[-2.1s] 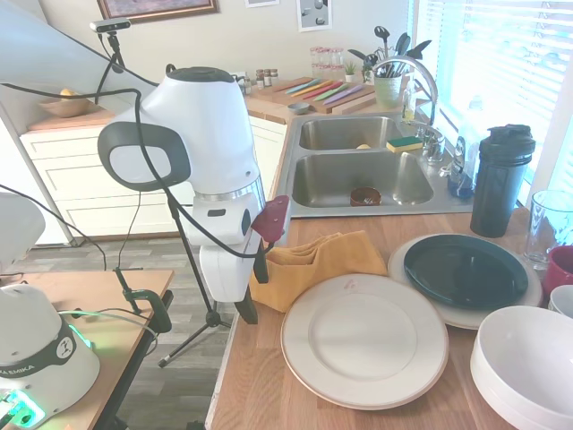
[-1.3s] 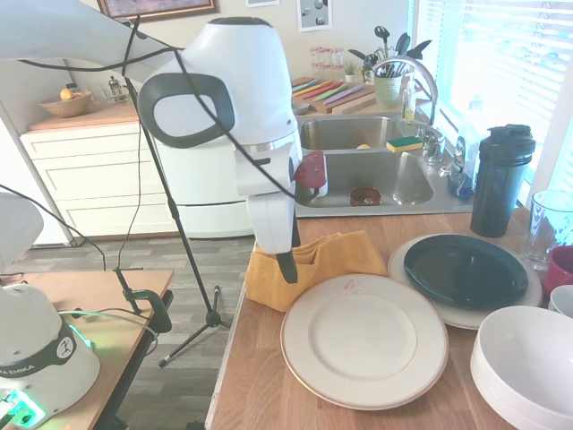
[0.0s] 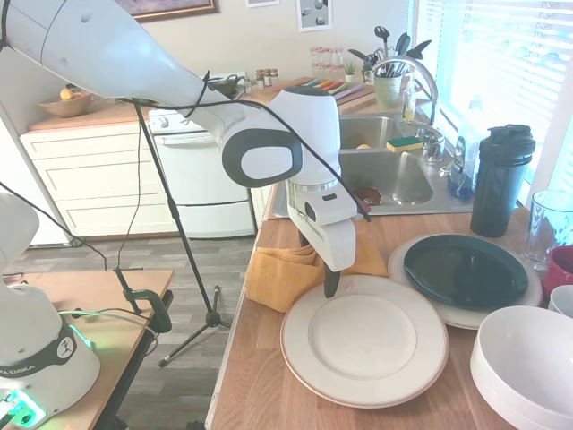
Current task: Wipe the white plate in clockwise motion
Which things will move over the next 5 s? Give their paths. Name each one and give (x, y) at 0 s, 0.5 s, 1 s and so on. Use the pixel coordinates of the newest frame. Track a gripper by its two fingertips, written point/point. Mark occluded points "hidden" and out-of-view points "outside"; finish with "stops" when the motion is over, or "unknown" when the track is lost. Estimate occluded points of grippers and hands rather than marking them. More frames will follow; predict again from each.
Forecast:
yellow towel: (312, 270) (312, 270) (312, 270) (312, 268) (312, 261) (334, 238) (353, 257) (345, 305) (348, 316) (368, 319) (381, 333)
large white plate: (364, 340) (364, 342) (364, 342) (364, 342) (364, 342) (364, 342) (364, 342) (364, 342) (364, 342) (365, 344) (366, 352)
robot gripper: (329, 296)/(305, 254) (332, 289)/(310, 252) (327, 280)/(312, 253) (321, 271)/(314, 259) (318, 259)/(316, 253) (335, 228)/(333, 222) (346, 243)/(344, 235) (333, 294)/(332, 285) (340, 315)/(339, 306) (368, 318)/(366, 309) (383, 340)/(380, 331)

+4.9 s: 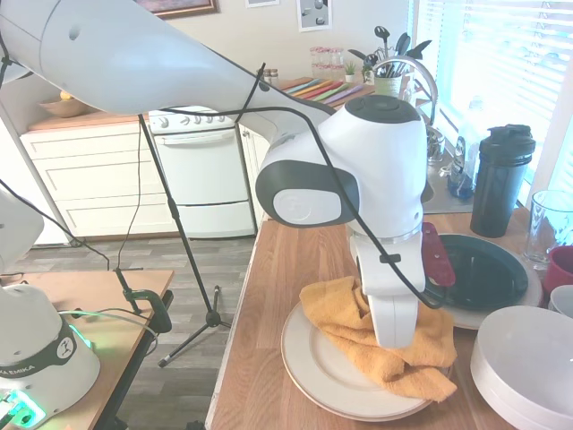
yellow towel: (384, 335) (367, 325) (349, 315) (348, 318) (371, 340) (382, 358) (348, 355) (342, 338) (373, 344) (404, 350) (372, 351)
robot gripper: (387, 343)/(384, 334) (366, 327)/(364, 318) (345, 311)/(343, 302) (341, 313)/(340, 304) (362, 341)/(361, 333) (368, 363)/(367, 354) (323, 349)/(323, 340) (323, 325)/(323, 316) (361, 335)/(360, 326) (398, 345)/(397, 336) (359, 343)/(358, 334)

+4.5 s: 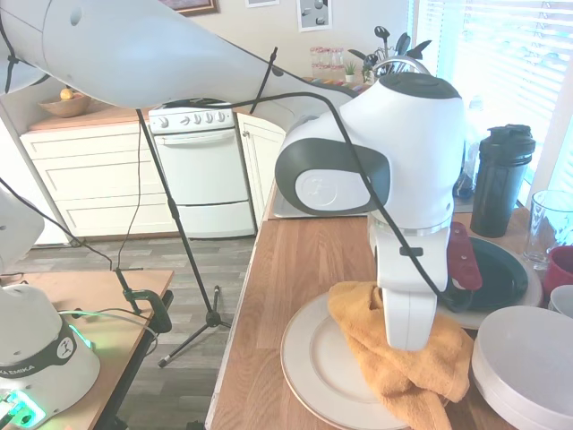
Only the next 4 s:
yellow towel: (404, 350) (372, 351) (340, 352) (351, 322) (373, 284) (362, 256) (344, 231) (339, 231) (337, 231)
robot gripper: (398, 345)/(397, 336) (359, 343)/(358, 334) (319, 341)/(320, 332) (332, 305)/(332, 297) (357, 261)/(356, 253) (351, 237)/(350, 230) (338, 218)/(337, 212) (333, 216)/(332, 211) (329, 215)/(329, 210)

